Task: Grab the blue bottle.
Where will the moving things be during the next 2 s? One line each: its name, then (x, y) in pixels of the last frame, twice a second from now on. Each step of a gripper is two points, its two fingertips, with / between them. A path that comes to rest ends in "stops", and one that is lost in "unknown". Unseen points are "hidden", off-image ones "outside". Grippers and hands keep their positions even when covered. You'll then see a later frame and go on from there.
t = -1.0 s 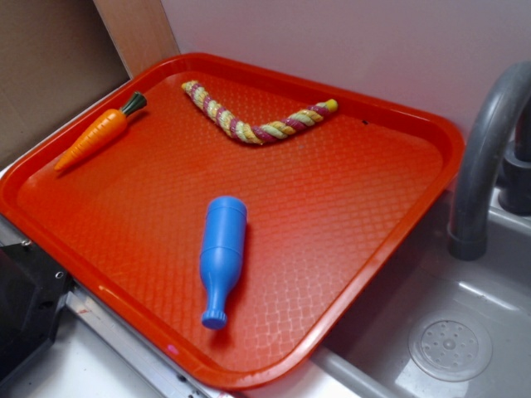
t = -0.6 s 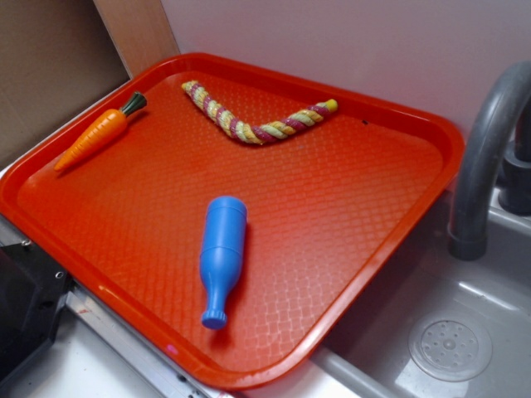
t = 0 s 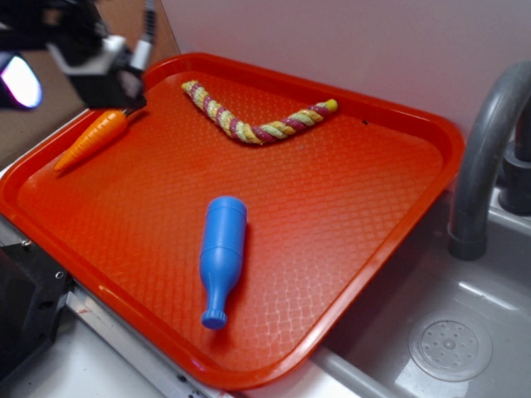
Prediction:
blue plastic bottle: (222, 253) (222, 253) (222, 253) (217, 249) (208, 243)
robot's right gripper: (37, 99)/(113, 97) (141, 175)/(222, 175) (179, 230)/(255, 238) (207, 269)/(280, 283) (208, 270)/(267, 282)

